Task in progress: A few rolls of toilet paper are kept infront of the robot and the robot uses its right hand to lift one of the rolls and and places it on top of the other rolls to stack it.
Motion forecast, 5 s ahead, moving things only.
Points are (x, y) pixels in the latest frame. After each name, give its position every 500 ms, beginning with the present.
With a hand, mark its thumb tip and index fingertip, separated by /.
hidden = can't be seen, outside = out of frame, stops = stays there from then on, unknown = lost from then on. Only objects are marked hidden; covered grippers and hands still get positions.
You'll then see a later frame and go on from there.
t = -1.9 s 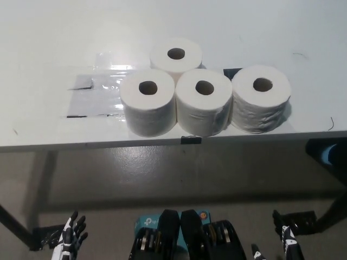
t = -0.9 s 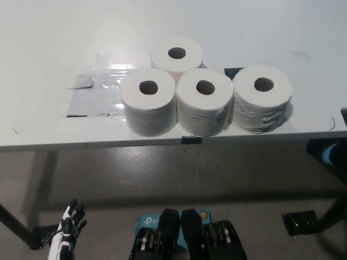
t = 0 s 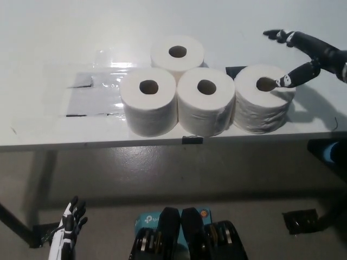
left robot hand: (70, 216)/(76, 197) (69, 212)/(74, 192) (68, 212)/(74, 192) (68, 210)/(73, 191) stops
right robot hand: (271, 84)/(264, 33) (280, 61)/(265, 19) (271, 70)/(254, 31) (266, 82)/(247, 46) (263, 89)/(244, 54) (266, 86)/(247, 53) (272, 79)/(250, 49) (272, 78)/(250, 47) (269, 85)/(249, 52) (265, 90)/(252, 58) (257, 89)/(257, 65)

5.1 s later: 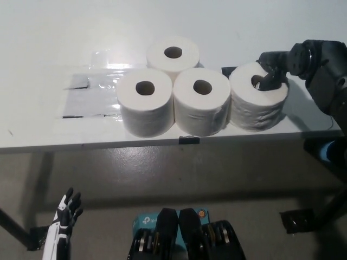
wrinkled white toilet paper roll: (258, 97) (257, 92) (265, 69) (268, 33) (246, 18) (216, 20) (195, 35) (182, 49) (184, 47) (181, 47) (170, 48)
left robot hand: (66, 209)/(72, 188) (63, 209)/(69, 188) (62, 210)/(68, 189) stops
right robot hand: (255, 88)/(258, 67) (254, 84)/(259, 63) (265, 63)/(271, 37) (272, 29)/(283, 6) (254, 13)/(262, 0) (224, 14)/(232, 0) (202, 30)/(208, 2) (187, 44)/(190, 9) (189, 42)/(190, 7) (190, 37)/(184, 3) (185, 31)/(173, 0)

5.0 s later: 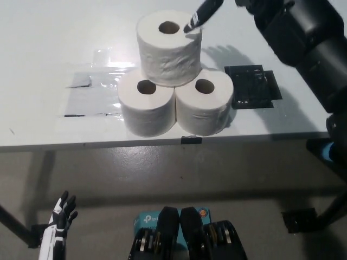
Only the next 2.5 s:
right robot hand: (185, 31)/(173, 0) (179, 1)/(182, 0) (210, 18)/(230, 0) (236, 174)/(256, 118) (240, 241)/(261, 185) (247, 242)/(269, 206)

